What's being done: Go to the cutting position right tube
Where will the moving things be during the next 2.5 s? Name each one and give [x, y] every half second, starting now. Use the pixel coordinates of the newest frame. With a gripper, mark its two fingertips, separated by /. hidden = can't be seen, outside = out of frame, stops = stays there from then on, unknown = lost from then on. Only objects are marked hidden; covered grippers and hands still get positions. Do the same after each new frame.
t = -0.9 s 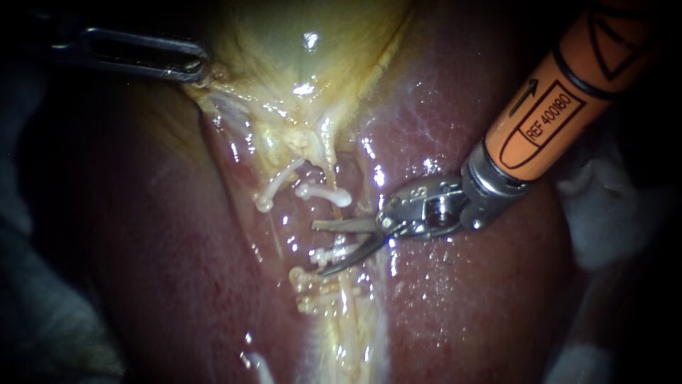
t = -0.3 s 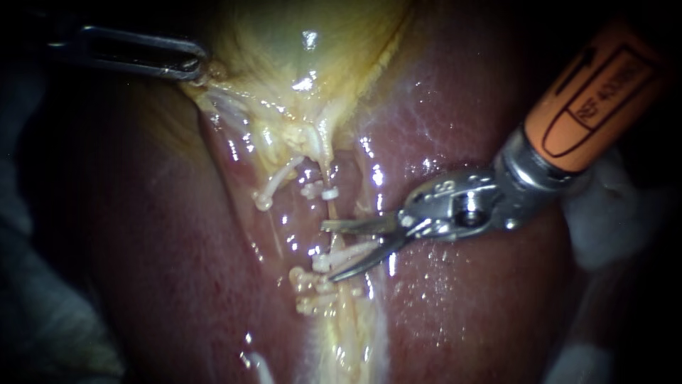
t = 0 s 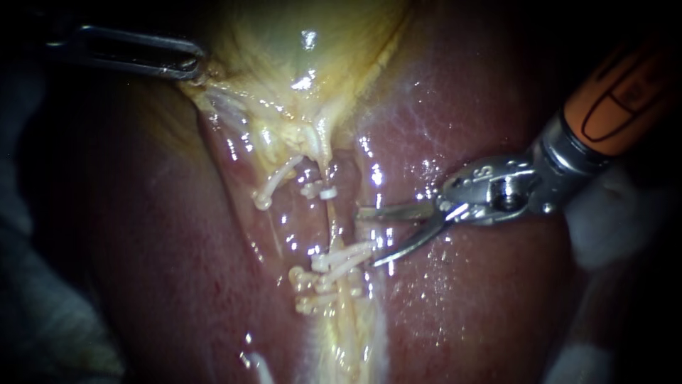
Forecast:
right gripper: [357, 212]/[374, 265] [351, 209]/[361, 257] [319, 214]/[324, 260] [289, 210]/[293, 256] [268, 214]/[274, 260] [263, 224]/[272, 271]

